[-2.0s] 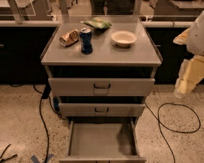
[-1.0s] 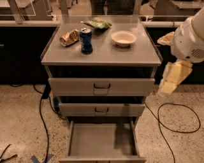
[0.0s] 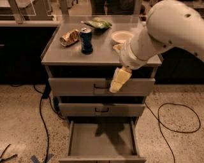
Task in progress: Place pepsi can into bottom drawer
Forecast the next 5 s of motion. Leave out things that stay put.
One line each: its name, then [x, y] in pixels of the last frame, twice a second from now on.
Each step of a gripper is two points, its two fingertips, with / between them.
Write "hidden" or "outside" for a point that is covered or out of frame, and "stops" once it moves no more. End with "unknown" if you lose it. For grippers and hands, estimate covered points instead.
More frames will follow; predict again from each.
robot gripper with yellow fingers: [113, 91]/[113, 47] [106, 89]/[109, 47] [100, 85]/[107, 46] [96, 82]/[106, 44] [91, 78]/[106, 42] [88, 71]/[107, 39] [86, 70]/[106, 39] [86, 57]/[106, 25] [84, 47]/[108, 18] [82, 41]/[107, 16] [80, 40]/[105, 15]

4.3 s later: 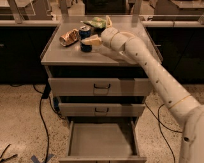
robot gripper with yellow fingers: [82, 42]/[107, 16] [81, 40]/[105, 15] [79, 39]/[103, 14] [78, 37]/[102, 13] [78, 37]/[102, 14] [78, 35]/[102, 14] [78, 34]/[103, 17] [77, 34]/[101, 15] [75, 31]/[98, 10] [75, 31]/[98, 12] [74, 32]/[98, 14]

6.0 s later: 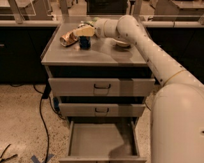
blue pepsi can: [84, 36] [84, 36] [85, 35] [85, 35] [85, 35] [86, 35] [88, 30] [90, 22] [95, 18] [100, 17] [106, 15]
robot gripper with yellow fingers: [74, 33]/[95, 18] [74, 34]/[95, 19] [75, 33]/[92, 21] [77, 31]/[89, 23] [77, 31]/[88, 23] [78, 31]/[88, 23] [80, 26]/[90, 18] [82, 17]/[94, 10] [86, 12]/[98, 6] [90, 10]/[103, 3] [94, 7]/[108, 1]

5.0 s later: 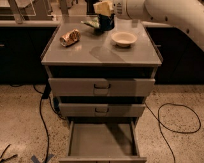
blue pepsi can: [106, 15] [106, 16] [106, 17] [109, 33] [111, 49] [113, 66] [113, 72] [113, 78] [114, 91] [114, 102] [112, 109]
robot gripper with yellow fingers: [94, 7]/[108, 1] [95, 9]/[109, 2] [95, 11]/[109, 4] [97, 28]/[113, 20] [100, 45]/[117, 36] [102, 62]/[120, 53] [103, 69]/[120, 60] [103, 74]/[120, 65] [106, 87]/[121, 79] [107, 99]/[121, 92] [105, 106]/[118, 99]

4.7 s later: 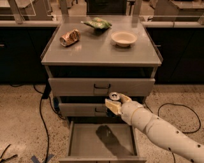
blue pepsi can: [113, 105] [112, 110] [112, 113] [108, 118] [104, 124] [103, 127] [102, 129] [100, 138] [99, 145] [97, 150] [97, 150]
robot gripper with yellow fingers: [106, 102]/[120, 95] [105, 107]/[118, 100] [105, 110]/[118, 103] [102, 115]/[114, 109] [98, 122]/[110, 116] [98, 125]/[109, 119] [97, 128]/[108, 121] [96, 137]/[106, 130] [94, 144]/[104, 137] [92, 148]/[102, 142] [92, 148]/[102, 142]

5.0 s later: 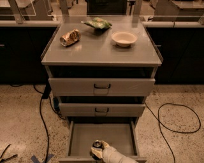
blue pepsi can: [97, 150] [99, 145] [99, 139] [100, 137] [100, 137] [98, 136] [96, 135] [96, 135] [96, 135] [96, 136] [97, 138]
robot gripper with yellow fingers: [92, 148]/[102, 142] [93, 144]/[103, 137] [93, 139]/[103, 132] [94, 138]/[103, 131] [94, 137]/[103, 130] [92, 136]/[101, 129] [90, 136]/[99, 129] [90, 136]/[99, 129] [90, 136]/[99, 129] [88, 137]/[100, 128] [85, 142]/[105, 126]

